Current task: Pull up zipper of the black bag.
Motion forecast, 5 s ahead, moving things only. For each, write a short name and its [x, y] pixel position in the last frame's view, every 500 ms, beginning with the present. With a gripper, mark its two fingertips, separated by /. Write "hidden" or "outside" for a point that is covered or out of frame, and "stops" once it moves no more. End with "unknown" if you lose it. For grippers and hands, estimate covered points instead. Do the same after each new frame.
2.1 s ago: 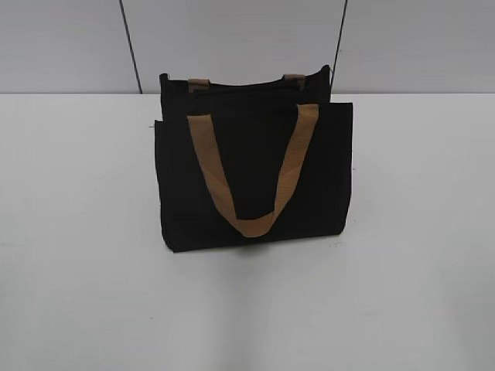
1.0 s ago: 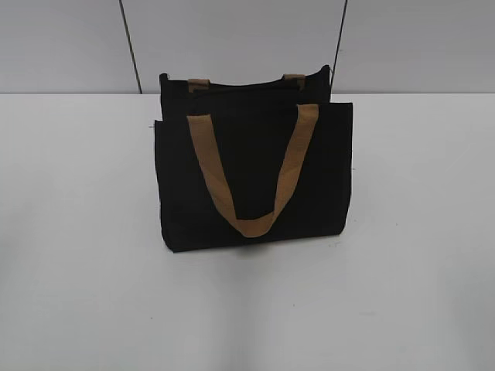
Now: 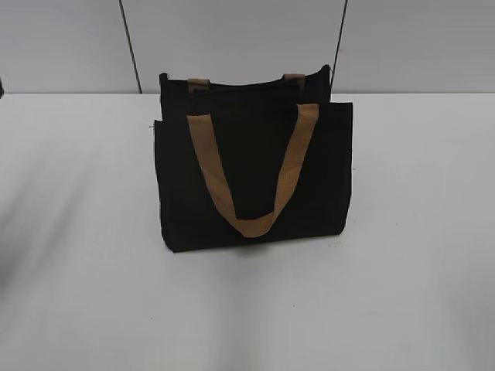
robot's left gripper: outside [50, 122]/[90, 140] [126, 157]/[151, 181] [150, 168]/[169, 191] [157, 165]/[172, 182] [169, 169]/[181, 183] [175, 174]/[177, 177] [168, 164]/[169, 165] [129, 106]/[130, 107] [105, 79]/[107, 80] [105, 82]/[107, 82]

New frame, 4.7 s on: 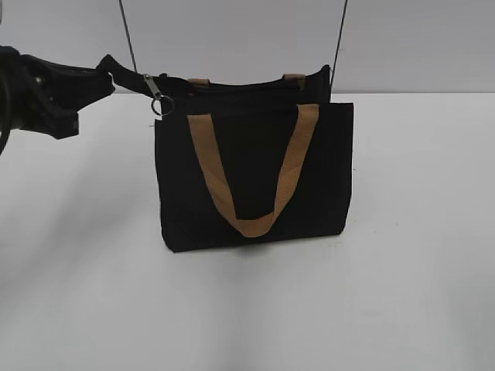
robot's left gripper: [106, 81]/[107, 82] [105, 82]/[107, 82] [107, 79]/[109, 80] [108, 78]/[109, 79] [112, 74]/[113, 75] stops
robot's right gripper: outside outside outside outside [433, 141]/[457, 119] [253, 134]/[274, 113] [171, 134]/[193, 115] [172, 117]/[198, 103] [163, 118]/[189, 106] [153, 121]/[169, 113] [157, 116]/[163, 113]

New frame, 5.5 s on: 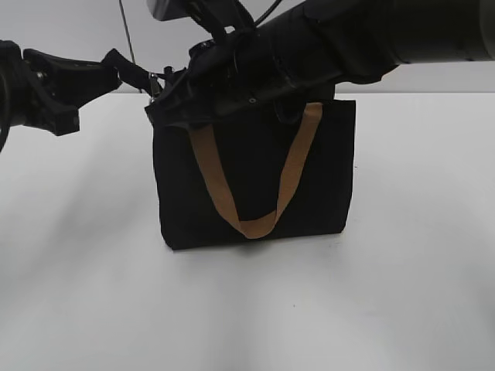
black tote bag with tan handles: [254, 162] [254, 162] [254, 162] [254, 162] [254, 162] [254, 162] [251, 163] [248, 164] [257, 159] [263, 157] [269, 157]
robot's left gripper: [111, 74]/[112, 75] [111, 75]/[112, 75] [111, 75]/[112, 75] [111, 75]/[112, 75] [111, 75]/[112, 75] [112, 75]/[113, 75] [104, 53]/[106, 53] [90, 39]/[91, 40] [91, 41]/[92, 42] [87, 36]/[88, 37] [75, 33]/[75, 33]
robot's right gripper: [155, 114]/[161, 111] [150, 113]/[167, 106] [151, 111]/[165, 105] [159, 108]/[159, 108] [159, 92]/[159, 92] [200, 87]/[200, 87] [212, 88]/[212, 88] [215, 86]/[215, 86] [257, 73]/[257, 73] [276, 73]/[276, 73] [284, 72]/[284, 72]

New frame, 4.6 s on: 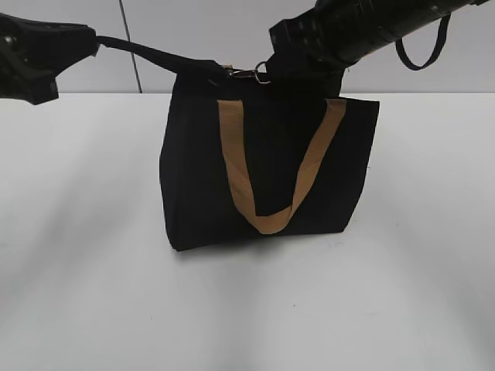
robot's left gripper: [87, 36]/[88, 36] [75, 33]/[75, 33] [109, 96]/[124, 106] [159, 144]/[174, 157] [183, 130]/[197, 142] [188, 126]/[188, 126] [152, 85]/[152, 85] [149, 77]/[149, 78] [143, 80]/[143, 80] [139, 78]/[139, 78] [137, 79]/[137, 79]
robot's right gripper: [276, 73]/[276, 73] [283, 71]/[283, 71] [273, 68]/[273, 68] [269, 69]/[269, 69] [268, 70]/[268, 70] [268, 70]/[268, 70] [269, 61]/[269, 61] [281, 70]/[281, 70] [311, 64]/[311, 64] [345, 60]/[345, 60] [361, 60]/[361, 60]

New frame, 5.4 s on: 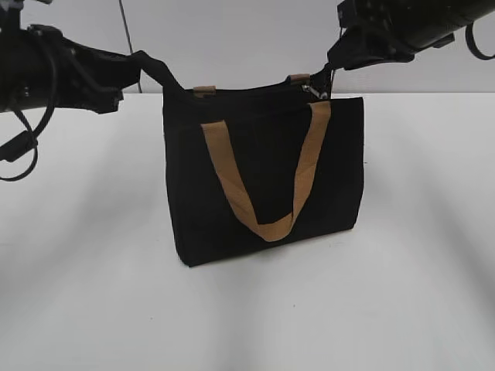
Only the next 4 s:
robot's left gripper: [129, 68]/[138, 73] [67, 107]/[95, 107] [39, 181]/[70, 177] outside/[20, 137] outside outside outside stops
robot's right gripper: [333, 61]/[343, 62] [331, 60]/[361, 60] [378, 91]/[410, 88] outside outside outside stops

